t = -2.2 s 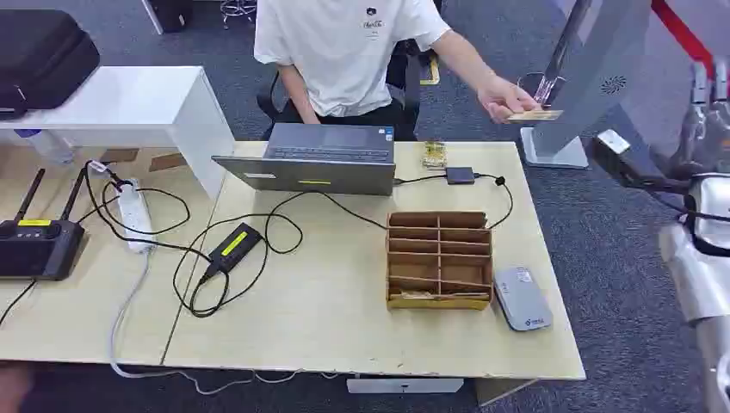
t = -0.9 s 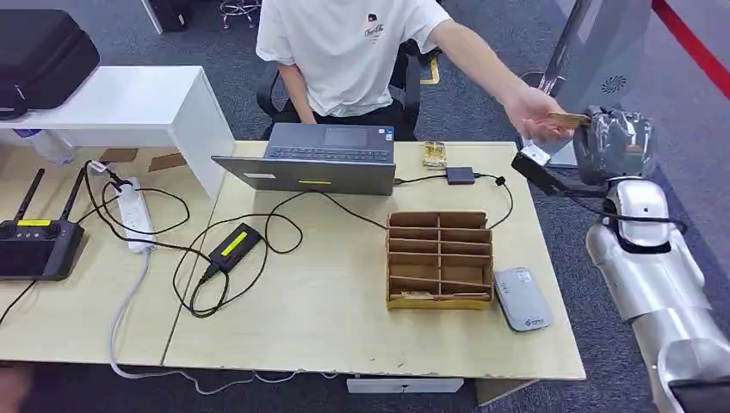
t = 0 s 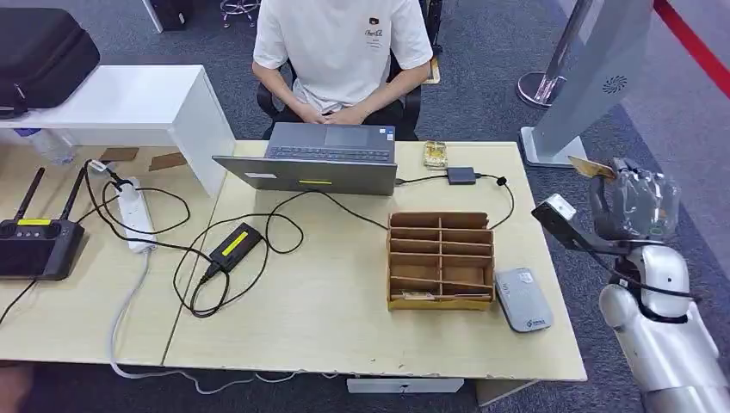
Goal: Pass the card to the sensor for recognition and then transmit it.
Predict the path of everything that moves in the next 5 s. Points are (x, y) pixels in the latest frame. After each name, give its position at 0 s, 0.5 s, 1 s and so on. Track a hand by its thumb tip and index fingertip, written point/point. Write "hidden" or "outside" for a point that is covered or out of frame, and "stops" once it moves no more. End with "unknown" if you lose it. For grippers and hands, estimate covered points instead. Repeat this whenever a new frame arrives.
yellow printed card: (592, 169) (595, 233) (569, 257) (550, 275) (544, 293) (546, 287) (561, 194) (560, 97) (487, 76) (434, 94) (440, 130)
robot hand: (598, 177)/(614, 163) (601, 242)/(618, 230) (573, 267)/(589, 255) (556, 285)/(566, 274) (549, 302)/(558, 290) (549, 298)/(559, 286) (565, 205)/(577, 191) (565, 108)/(577, 91) (499, 90)/(505, 64) (460, 105)/(467, 53) (463, 135)/(474, 57)
human hand on the right: (325, 116)/(318, 122) (326, 115)/(319, 122) (324, 114)/(318, 122) (324, 113)/(319, 122) (324, 113)/(319, 122) (324, 113)/(319, 122) (394, 102)/(395, 115) (471, 86)/(475, 104) (484, 69)/(484, 89) (433, 89)/(441, 99) (437, 126)/(447, 133)

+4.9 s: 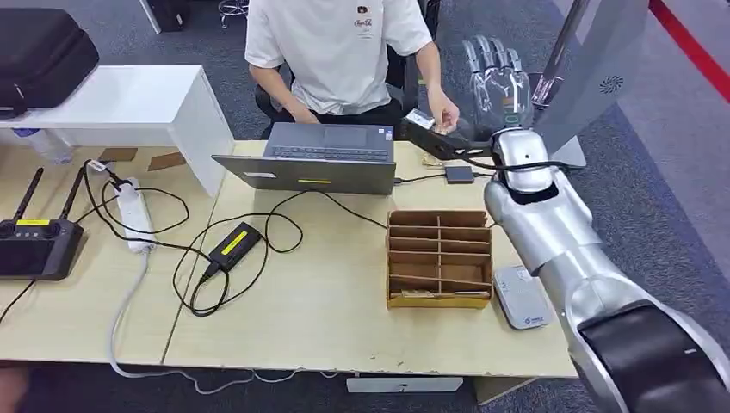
yellow printed card: (440, 128) (437, 141) (435, 154) stops
robot hand: (459, 120)/(468, 41) (478, 195)/(500, 122) (498, 270)/(532, 203) (494, 306)/(524, 236) (486, 319)/(503, 250) (477, 322)/(493, 253) (469, 325)/(483, 257) (461, 325)/(475, 258) stops
human hand on the right: (439, 123)/(447, 130) (431, 139)/(444, 147) (422, 154)/(441, 163) (425, 160)/(437, 167) (428, 160)/(437, 164) (422, 165)/(432, 168) (401, 136)/(410, 142) (359, 101)/(364, 111) (339, 114)/(341, 123) stops
human hand on the left: (317, 119)/(317, 128) (317, 118)/(317, 127) (316, 117)/(316, 127) (316, 117)/(316, 127) (316, 117)/(316, 127) (316, 117)/(316, 127) (316, 117)/(316, 127) (321, 117)/(322, 125) (329, 115)/(329, 123) stops

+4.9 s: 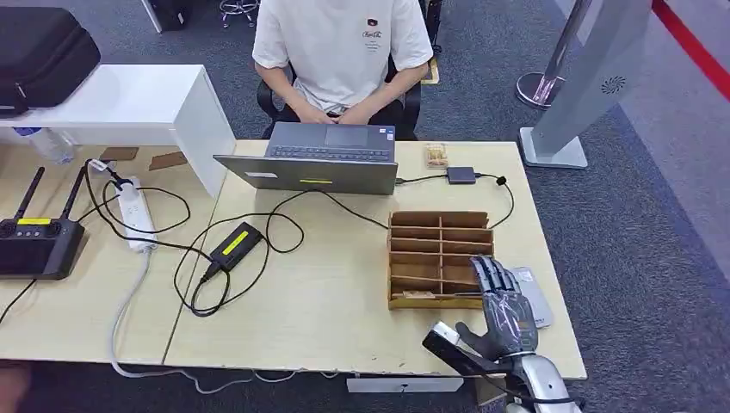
yellow printed card: (465, 298) (465, 298) (465, 298) (465, 300) (467, 300) (468, 299) (471, 285) (484, 235) (498, 184) (513, 98) (497, 100)
brown divided organizer box: (440, 260) (440, 260) (440, 260) (443, 269) (445, 272) (448, 274) (448, 275) (449, 272) (452, 261) stops
robot hand: (459, 324)/(473, 258) (460, 325)/(473, 259) (460, 329)/(472, 264) (470, 307)/(460, 299) (470, 306)/(466, 295) (470, 305)/(473, 291) (474, 289)/(480, 273) (491, 237)/(494, 220) (505, 185)/(510, 166) (519, 102)/(526, 80) (507, 109)/(519, 75)
human hand on the right: (338, 116)/(339, 124) (336, 117)/(339, 124) (336, 117)/(339, 124) (336, 117)/(339, 124) (376, 162)/(388, 179) (416, 206)/(436, 233) (422, 214)/(445, 244) (426, 209)/(450, 238) (457, 172)/(477, 198) (500, 102)/(506, 121) (491, 94)/(495, 110)
human hand on the left: (331, 116)/(332, 123) (331, 116)/(332, 123) (331, 116)/(332, 123) (331, 116)/(332, 123) (329, 117)/(329, 125) (327, 118)/(327, 126) (323, 120)/(323, 127) stops

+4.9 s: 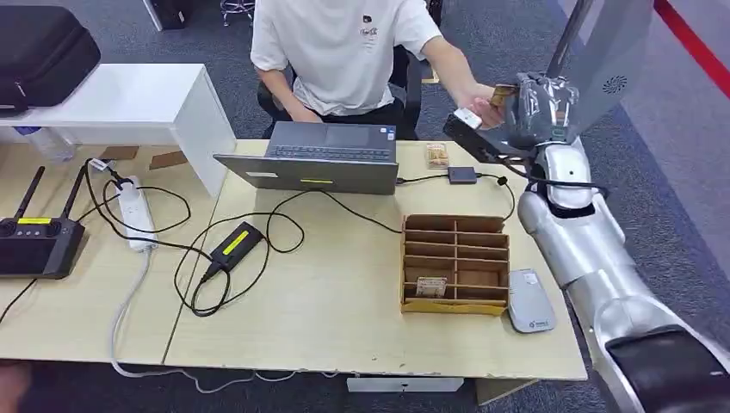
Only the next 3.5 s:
yellow printed card: (508, 97) (453, 111) (448, 139) (444, 156) (441, 157) (438, 159) stops
robot hand: (510, 104)/(519, 80) (496, 130)/(520, 56) outside outside outside outside outside outside
human hand on the right: (497, 92)/(501, 111) (464, 102)/(472, 107) (450, 127)/(458, 129) (436, 143)/(451, 146) (422, 147)/(446, 159) (415, 154)/(432, 167) (414, 156)/(427, 165) (412, 153)/(424, 167)

